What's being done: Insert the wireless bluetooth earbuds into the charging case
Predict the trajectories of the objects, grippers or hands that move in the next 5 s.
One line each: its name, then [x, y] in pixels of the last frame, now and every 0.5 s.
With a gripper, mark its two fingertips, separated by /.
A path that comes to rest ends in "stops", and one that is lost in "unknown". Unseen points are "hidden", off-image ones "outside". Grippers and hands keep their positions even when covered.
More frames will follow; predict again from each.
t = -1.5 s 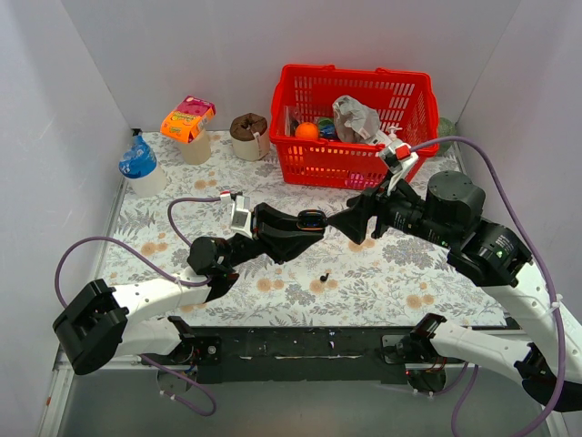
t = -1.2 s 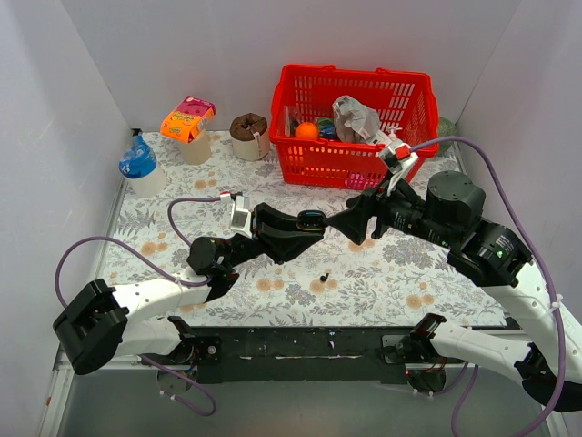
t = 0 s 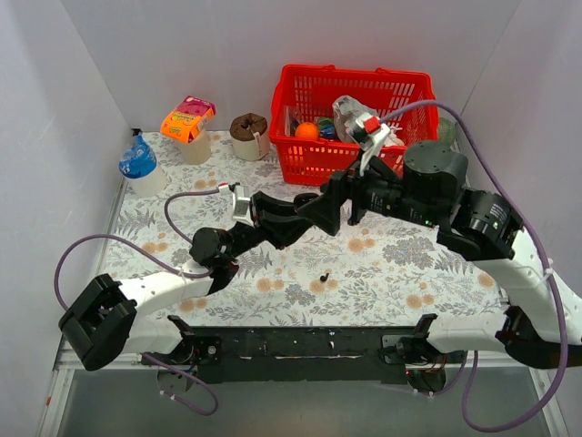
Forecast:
black charging case: [306, 202] [280, 201] [277, 204] [279, 206] [281, 206] [283, 207] [283, 205] [283, 202] [284, 199] [289, 201] [289, 201]
robot's left gripper: [316, 207]/[318, 215] [286, 202]/[289, 211] [280, 205]/[283, 213] [290, 212]/[291, 220] [292, 215]/[292, 223] [292, 213]/[293, 221] [292, 210]/[293, 218] [293, 207]/[295, 215] [294, 206]/[295, 213] stops
robot's right gripper: [297, 208]/[319, 187] [280, 156]/[318, 136] [322, 169]/[357, 151] [293, 203]/[314, 187] [288, 208]/[309, 193] [280, 220]/[299, 206] [279, 222]/[298, 208] [280, 223]/[299, 209] [277, 221]/[297, 207] [268, 229]/[289, 212] [300, 213]/[324, 192]

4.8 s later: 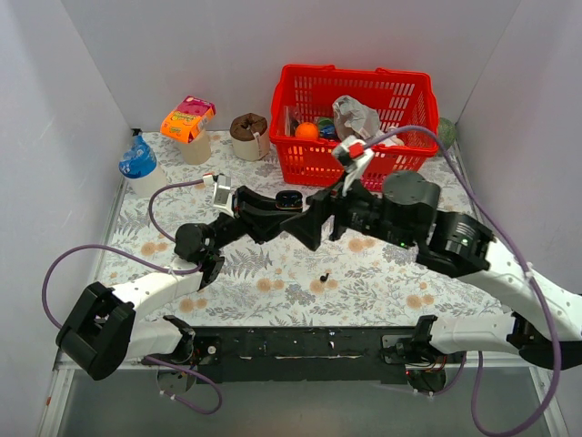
robot's left gripper: [298, 206]/[299, 213] [299, 208]/[300, 215] [299, 211]/[300, 218] [301, 212]/[301, 219] [300, 212]/[301, 219] [299, 212]/[300, 220] [300, 212]/[300, 220] [300, 210]/[301, 217] [301, 210]/[302, 218] [301, 215]/[301, 222] [302, 218]/[302, 226]
robot's right gripper: [282, 222]/[305, 200] [285, 223]/[309, 202] [277, 228]/[300, 207] [270, 231]/[292, 210] [278, 222]/[300, 200] [281, 224]/[304, 203] [278, 229]/[301, 208] [275, 224]/[300, 205] [279, 222]/[305, 203] [305, 212]/[324, 199] [302, 215]/[321, 200]

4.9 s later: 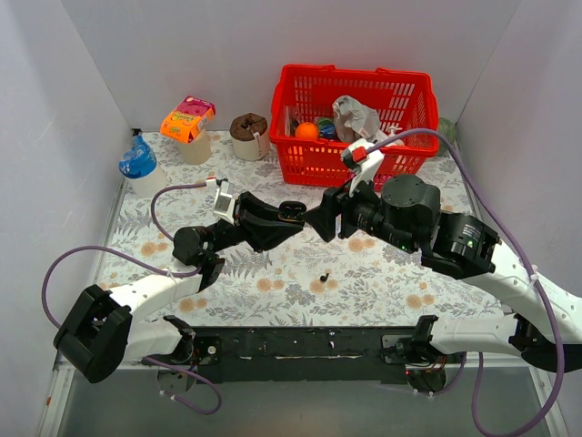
black charging case: [292, 211] [292, 213] [292, 214] [291, 215] [282, 224] [269, 235] [260, 243] [259, 246] stops
robot's left gripper: [301, 218]/[302, 225] [302, 219]/[301, 227] [302, 220]/[301, 228] [301, 220]/[301, 229] [293, 228]/[293, 237] [268, 242]/[270, 250] [269, 247]/[271, 254] [268, 251]/[269, 257] stops
robot's right gripper: [303, 214]/[322, 200] [300, 217]/[321, 202] [299, 216]/[320, 202] [294, 216]/[321, 199] [330, 214]/[359, 201] [327, 267]/[345, 260] [321, 283]/[336, 275] [318, 285]/[334, 278] [320, 277]/[324, 274] [312, 276]/[327, 261] [320, 279]/[320, 279]

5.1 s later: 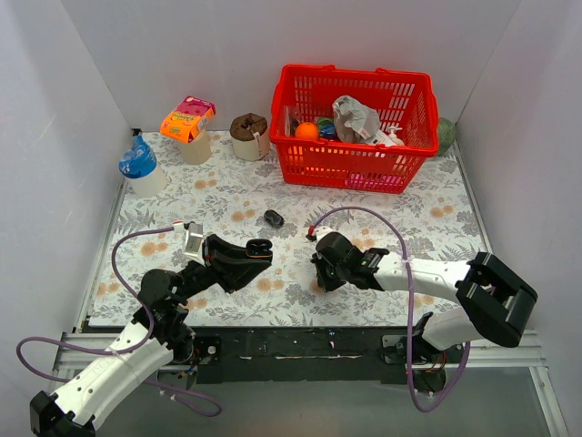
robot's right gripper: [319, 282]/[319, 282] [314, 277]/[314, 277] [323, 271]/[323, 271] [332, 272]/[336, 270] [340, 265]/[342, 265] [342, 267]/[342, 267] [334, 265]/[334, 265] [339, 258]/[339, 258] [338, 259]/[339, 258] [335, 255]/[336, 254] [336, 249]/[338, 248]

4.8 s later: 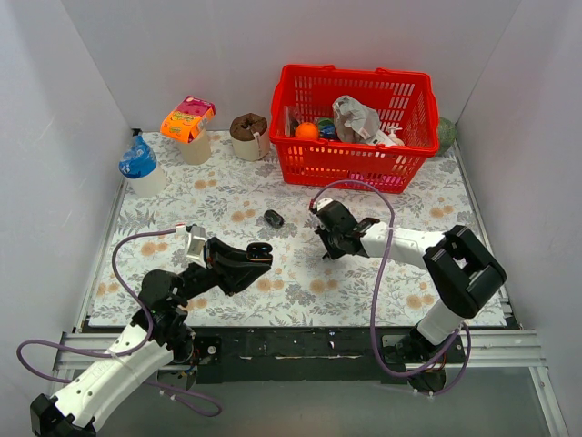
black charging case: [259, 252] [258, 250] [250, 241] [246, 238] [243, 236] [242, 235] [245, 235] [249, 233] [262, 222] [281, 204] [293, 188]
black wireless earbud: [326, 255] [326, 255] [326, 255] [326, 255] [326, 255] [326, 254] [326, 254] hidden hidden [321, 180] hidden
robot's left gripper: [268, 257]/[269, 264] [267, 256]/[269, 262] [258, 245]/[262, 250] [255, 242]/[258, 246] [252, 240]/[255, 244] [251, 239]/[254, 243] [253, 240]/[257, 243] [255, 240]/[259, 243] [275, 223]/[278, 228] [295, 209]/[297, 217] [303, 190]/[306, 199]
robot's right gripper: [333, 250]/[333, 250] [324, 242]/[342, 241] [316, 241]/[335, 247] [321, 253]/[336, 259] [321, 250]/[334, 256] [324, 249]/[333, 253] [327, 252]/[332, 254] [332, 237]/[337, 237] [334, 200]/[338, 198] [333, 179]/[337, 176] [304, 175]/[308, 171]

